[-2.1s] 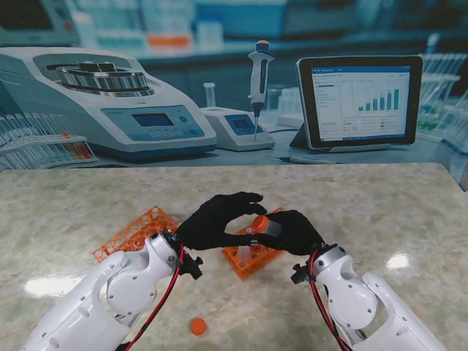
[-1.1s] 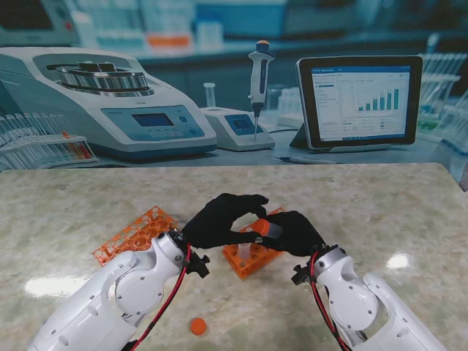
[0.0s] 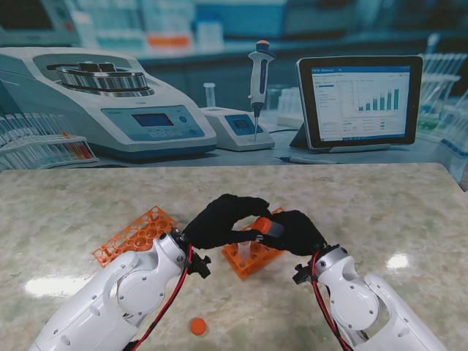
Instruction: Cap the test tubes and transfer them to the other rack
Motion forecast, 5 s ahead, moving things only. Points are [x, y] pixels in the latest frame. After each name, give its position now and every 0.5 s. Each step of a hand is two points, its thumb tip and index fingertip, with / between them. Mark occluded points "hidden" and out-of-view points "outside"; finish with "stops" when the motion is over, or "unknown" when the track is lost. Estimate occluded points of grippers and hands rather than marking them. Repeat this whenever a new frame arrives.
left black-gloved robot hand: [260, 236]/[271, 216] [259, 235]/[277, 218] [253, 230]/[279, 220] [250, 227]/[280, 224] [249, 227]/[279, 228] [256, 240]/[277, 230] [260, 240]/[279, 225] [263, 233]/[277, 211] [261, 231]/[272, 201] [260, 234]/[270, 204] [263, 232]/[270, 208]

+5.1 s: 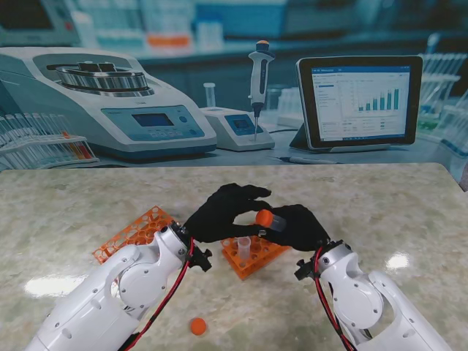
left black-gloved robot hand: [264, 232]/[271, 208] [265, 231]/[273, 209] [265, 230]/[276, 209] [260, 227]/[280, 221] [259, 231]/[279, 227] [265, 235]/[280, 219] [265, 229]/[276, 206] [261, 232]/[270, 202] [261, 231]/[266, 205] [263, 230]/[266, 207] [263, 230]/[269, 208]

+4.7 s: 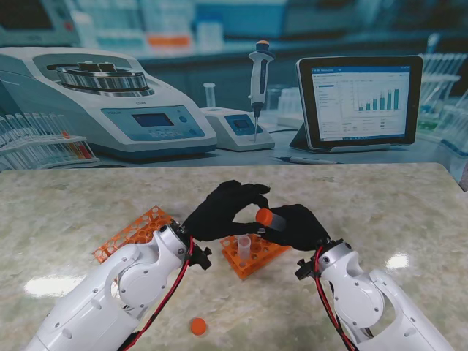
left black-gloved robot hand: [263, 230]/[266, 208] [263, 230]/[271, 209] [262, 231]/[274, 210] [257, 228]/[282, 227] [261, 230]/[279, 219] [262, 231]/[274, 209] [260, 232]/[269, 204] [260, 232]/[268, 206] [260, 232]/[269, 207] [261, 231]/[271, 208] [262, 231]/[273, 209]

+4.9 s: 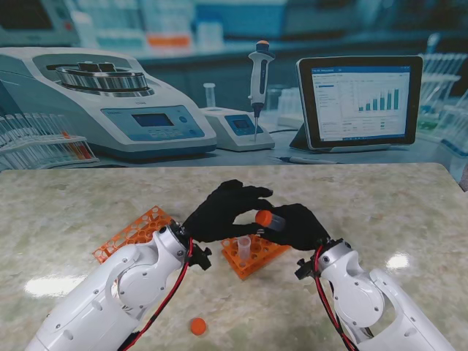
clear test tube with orange cap: [276, 222] [276, 223] [276, 222] [276, 222] [274, 224] [272, 225] [271, 226] [270, 226] [268, 225] stops
left black-gloved robot hand: [262, 230]/[272, 208] [262, 231]/[278, 212] [263, 235]/[279, 221] [268, 238]/[282, 227] [271, 235]/[282, 221] [273, 233]/[281, 218] [274, 232]/[280, 220] [275, 232]/[278, 221] [273, 230]/[274, 222] [272, 231]/[275, 222] [269, 229]/[272, 221]
right black-gloved robot hand: [259, 234]/[266, 212] [259, 234]/[266, 212] [257, 233]/[266, 212] [255, 232]/[265, 211] [254, 234]/[264, 214] [252, 236]/[263, 215] [250, 238]/[262, 216] [248, 239]/[261, 217] [245, 238]/[258, 216] [247, 233]/[258, 213] [244, 227]/[257, 210]

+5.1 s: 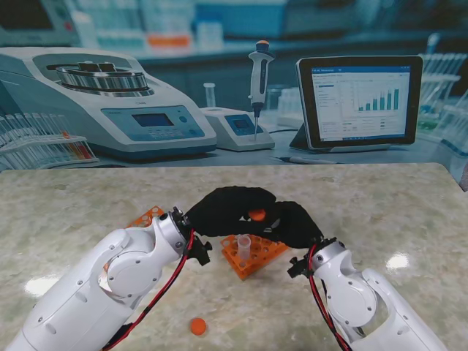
clear test tube with orange cap: [265, 224] [265, 224] [264, 226] [263, 227] [261, 227] [257, 225] [253, 224] [238, 222] [223, 220] [208, 219] [193, 217]
left black-gloved robot hand: [269, 229]/[272, 221] [269, 230]/[273, 222] [267, 231]/[275, 226] [267, 231]/[275, 228] [266, 231]/[272, 227] [262, 230]/[268, 226] [257, 229]/[263, 224] [242, 227]/[249, 222] [228, 224]/[235, 220] [214, 222]/[220, 218] [198, 220]/[204, 215]
right black-gloved robot hand: [244, 227]/[257, 210] [241, 222]/[256, 209] [241, 222]/[254, 209] [242, 224]/[253, 208] [242, 227]/[251, 207] [243, 230]/[249, 205] [246, 231]/[246, 205] [248, 222]/[244, 202] [249, 214]/[242, 198] [245, 210]/[238, 199] [237, 211]/[231, 204]

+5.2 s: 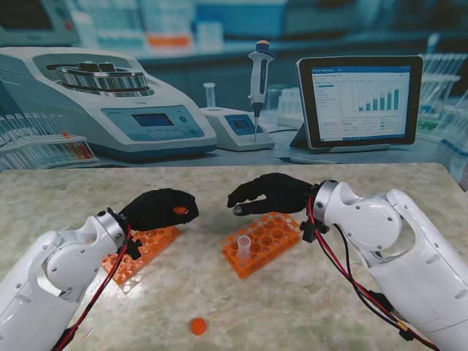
clear test tube with orange cap: [186, 216] [174, 214] [165, 214] [153, 214] [147, 214] [147, 210] [147, 213] [147, 215] [149, 217] stops
left black-gloved robot hand: [191, 219]/[197, 214] [179, 216]/[185, 211] [169, 217]/[176, 212] [156, 215]/[162, 209] [150, 214]/[156, 208] [151, 209]/[158, 203] [151, 211]/[158, 206] [149, 214]/[157, 210] [151, 216]/[159, 215] [155, 215]/[163, 209] [159, 214]/[167, 204]
right black-gloved robot hand: [234, 211]/[229, 205] [224, 207]/[221, 202] [220, 199]/[219, 193] [225, 197]/[224, 190] [228, 197]/[227, 191] [229, 199]/[228, 192] [230, 199]/[229, 192] [231, 200]/[230, 193] [232, 200]/[231, 194] stops

